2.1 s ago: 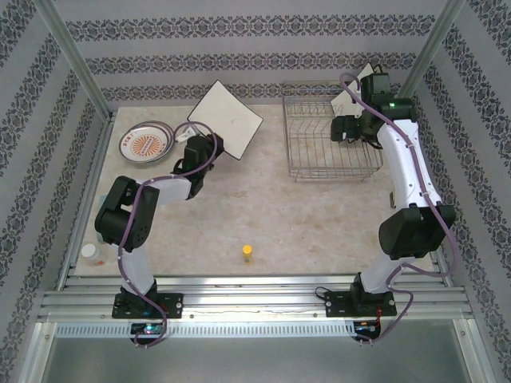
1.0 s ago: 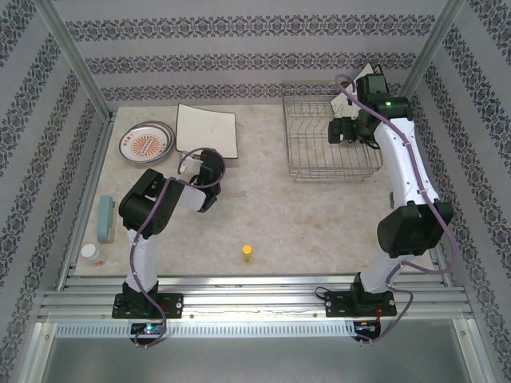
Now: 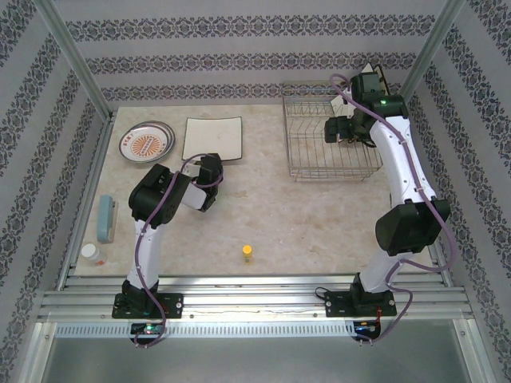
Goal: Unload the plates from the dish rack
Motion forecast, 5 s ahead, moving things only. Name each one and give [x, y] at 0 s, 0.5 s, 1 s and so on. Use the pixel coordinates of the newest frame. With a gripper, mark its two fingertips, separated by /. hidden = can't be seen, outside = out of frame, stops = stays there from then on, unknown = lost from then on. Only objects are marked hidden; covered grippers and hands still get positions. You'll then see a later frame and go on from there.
robot's left gripper: [213, 156]/[213, 155] [212, 156]/[210, 143] [208, 164]/[208, 141] [205, 172]/[207, 148] [207, 168]/[212, 144] [209, 167]/[219, 144] [195, 153]/[221, 144] [177, 126]/[206, 129] [174, 137]/[201, 138] [176, 134]/[202, 135] [176, 132]/[202, 133]
robot's right gripper: [333, 136]/[365, 135] [333, 133]/[364, 132] [332, 133]/[363, 132] [330, 135]/[362, 134] [333, 136]/[364, 136] [334, 135]/[365, 135] [335, 133]/[367, 134] [359, 109]/[392, 111] [361, 93]/[391, 95] [356, 102]/[381, 104] [360, 98]/[376, 101]

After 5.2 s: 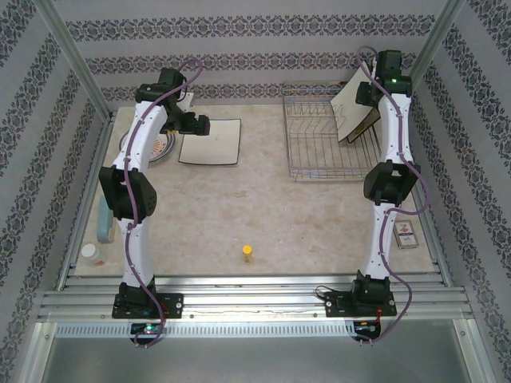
white square plate: [356, 102] [352, 101] [352, 102] [334, 112] [311, 123] [288, 134] [273, 136] [262, 132] [255, 124] [250, 123] [250, 119]
robot's left gripper: [176, 132]/[202, 133] [176, 132]/[202, 134] [175, 134]/[202, 135] [174, 140]/[201, 141] [172, 139]/[199, 142] [173, 138]/[200, 141] [192, 141]/[216, 140] [219, 132]/[233, 124] [223, 130]/[233, 123] [226, 128]/[230, 125] [227, 123]/[228, 122]
robot's right gripper: [363, 97]/[374, 99] [364, 95]/[365, 96] [361, 96]/[363, 96] [368, 83]/[370, 83] [345, 104]/[347, 104] [314, 142]/[315, 143] [305, 138]/[305, 138] [291, 140]/[291, 140] [288, 133]/[288, 134] [281, 133]/[281, 134] [281, 128]/[282, 131]

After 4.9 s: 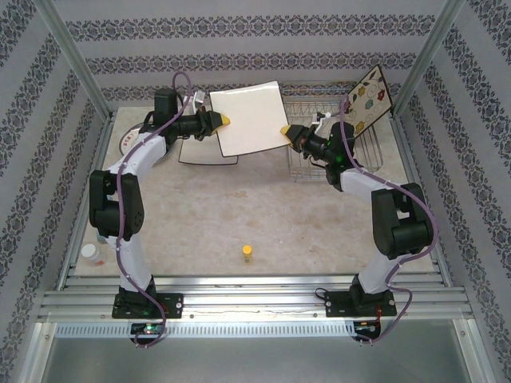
white square plate: [250, 119] [250, 120] [224, 116] [213, 122] [209, 127] [206, 127] [207, 132] [208, 134] [209, 137] stops
robot's left gripper: [227, 123]/[227, 122] [227, 125]/[227, 124] [207, 124]/[207, 123] [192, 138]/[192, 137] [202, 143]/[202, 142] [200, 142]/[200, 141] [202, 147]/[203, 146] [204, 151]/[204, 150] [205, 153]/[205, 152] [204, 156]/[204, 149] [201, 158]/[207, 140]
robot's right gripper: [281, 130]/[282, 131] [287, 112]/[293, 128] [318, 115]/[345, 123] [345, 134]/[378, 134] [346, 138]/[379, 137] stops

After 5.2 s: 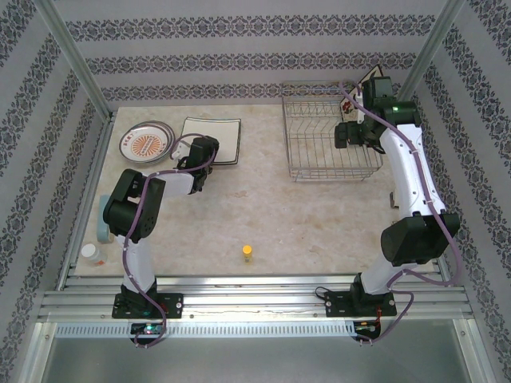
robot's left gripper: [202, 161]/[209, 142] [204, 165]/[213, 146] [204, 161]/[214, 142] [204, 163]/[216, 142] [202, 165]/[217, 145] [186, 119]/[214, 119] [182, 143]/[209, 147] stops
robot's right gripper: [344, 141]/[376, 140] [343, 141]/[375, 140] [345, 141]/[377, 141] [344, 141]/[376, 141] [344, 140]/[376, 140] [366, 117]/[400, 121] [380, 92]/[411, 98] [376, 95]/[401, 100] [374, 99]/[391, 103] [381, 98]/[383, 99] [376, 96]/[378, 97]

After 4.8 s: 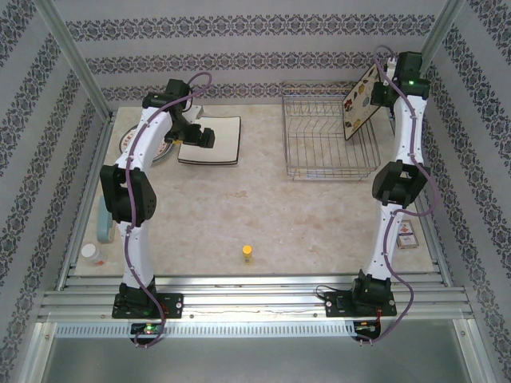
square plate with flower pattern: [363, 101] [360, 106] [349, 108] [336, 109] [294, 127] [260, 138] [256, 127] [250, 125] [248, 122] [241, 124] [217, 130]
robot's left gripper: [182, 142]/[207, 146] [182, 149]/[207, 152] [181, 151]/[207, 154] [178, 151]/[204, 154] [173, 147]/[200, 151] [182, 147]/[208, 149] [212, 143]/[231, 137] [225, 130]/[232, 126] [226, 125]/[226, 124] [221, 129]/[222, 128] [200, 137]/[201, 136]
robot's right gripper: [379, 98]/[380, 98] [373, 98]/[375, 98] [378, 87]/[380, 86] [363, 91]/[365, 91] [313, 128]/[314, 129] [291, 142]/[291, 142] [285, 133]/[286, 134] [281, 131]/[282, 132] [277, 128]/[279, 133] [301, 97]/[317, 110] [333, 122]/[363, 125]

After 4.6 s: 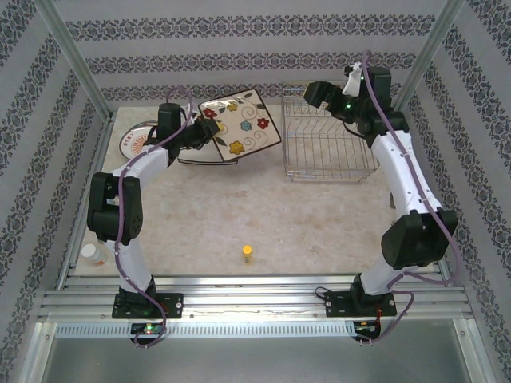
square plate with flower pattern: [240, 124] [215, 128] [208, 122] [205, 124] [205, 130] [207, 136] [208, 139] [208, 141] stops
robot's left gripper: [219, 128]/[220, 127] [197, 138]/[198, 137] [199, 132]/[200, 131] [198, 139]/[199, 138] [200, 146]/[200, 145] [203, 153]/[203, 152] [204, 154]/[204, 152] [204, 157]/[204, 153] [203, 160]/[204, 141] [196, 162]/[200, 138] [198, 161]/[204, 137]
robot's right gripper: [307, 93]/[328, 104] [335, 125]/[366, 127] [338, 131]/[370, 132] [338, 132]/[370, 131] [338, 132]/[370, 132] [337, 132]/[369, 132] [337, 133]/[369, 133] [336, 134]/[368, 133] [336, 134]/[368, 134] [332, 136]/[363, 135] [332, 133]/[362, 133]

